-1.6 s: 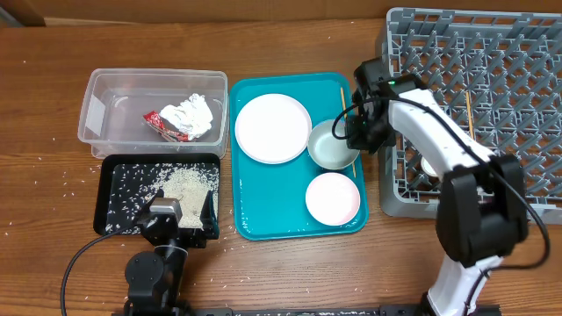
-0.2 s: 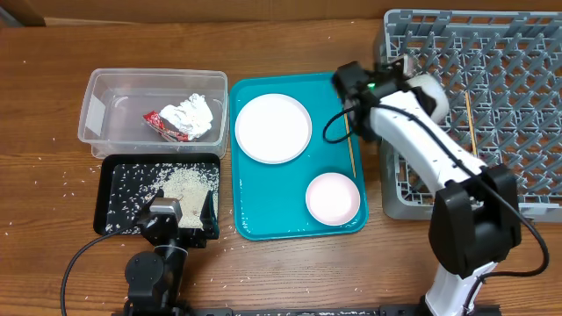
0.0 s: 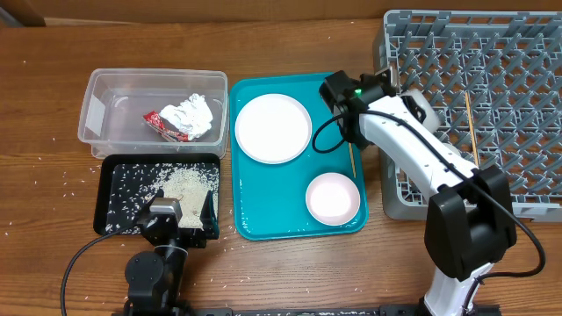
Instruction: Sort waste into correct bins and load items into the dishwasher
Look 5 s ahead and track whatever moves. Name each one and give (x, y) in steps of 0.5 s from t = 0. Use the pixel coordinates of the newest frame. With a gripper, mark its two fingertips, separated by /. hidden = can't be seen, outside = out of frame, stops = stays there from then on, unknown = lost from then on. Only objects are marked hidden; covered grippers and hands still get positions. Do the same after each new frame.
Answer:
grey bowl: (419, 113) (415, 120) (411, 126) (411, 126) (411, 126) (411, 126) (411, 126) hidden (411, 126) stops
wooden chopstick: (348, 133) (348, 133) (346, 133) (357, 95) (420, 50) (469, 119) stops
small pink bowl: (333, 199) (333, 199) (333, 199) (333, 199) (333, 199) (333, 199) (333, 199) (333, 199) (335, 172) (342, 91) (408, 65)
robot's right gripper: (411, 121)/(426, 116) (318, 106)/(343, 102) (339, 131)/(352, 128) (337, 144)/(337, 144) (439, 61)/(439, 61) (473, 110)/(481, 110) (390, 115)/(400, 115) (345, 179)/(360, 175) (353, 191)/(353, 191) (369, 94)/(370, 94) (475, 45)/(475, 45)

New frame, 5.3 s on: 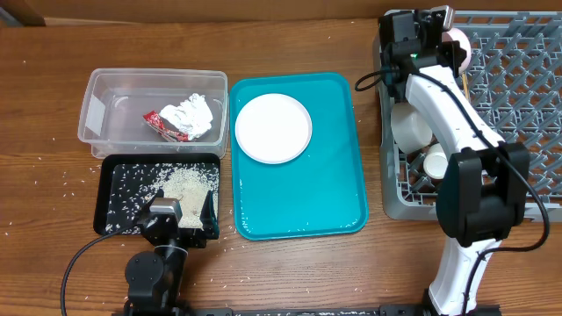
small pink bowl: (454, 51) (433, 56) (426, 61) stops
pale pink plate: (273, 128) (273, 128) (273, 128) (273, 128) (273, 135) (272, 143) (384, 104) (524, 54) (504, 68) (458, 91) (461, 87)
robot's right gripper: (465, 58)/(465, 58) (423, 74)/(435, 70) (365, 83)/(386, 76) (309, 134)/(329, 132) (303, 146)/(312, 146) (309, 151)/(310, 151) (403, 70)/(403, 70) (554, 49)/(554, 49) (517, 71)/(517, 71) (481, 69)/(510, 73) (452, 77)/(498, 91)

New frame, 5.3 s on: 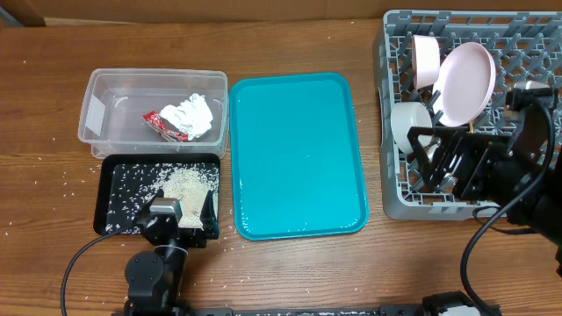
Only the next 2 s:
robot's right gripper: (410, 134)/(458, 138) (403, 126)/(456, 115) (368, 178)/(408, 153) (360, 208)/(396, 181) (359, 207)/(395, 182)

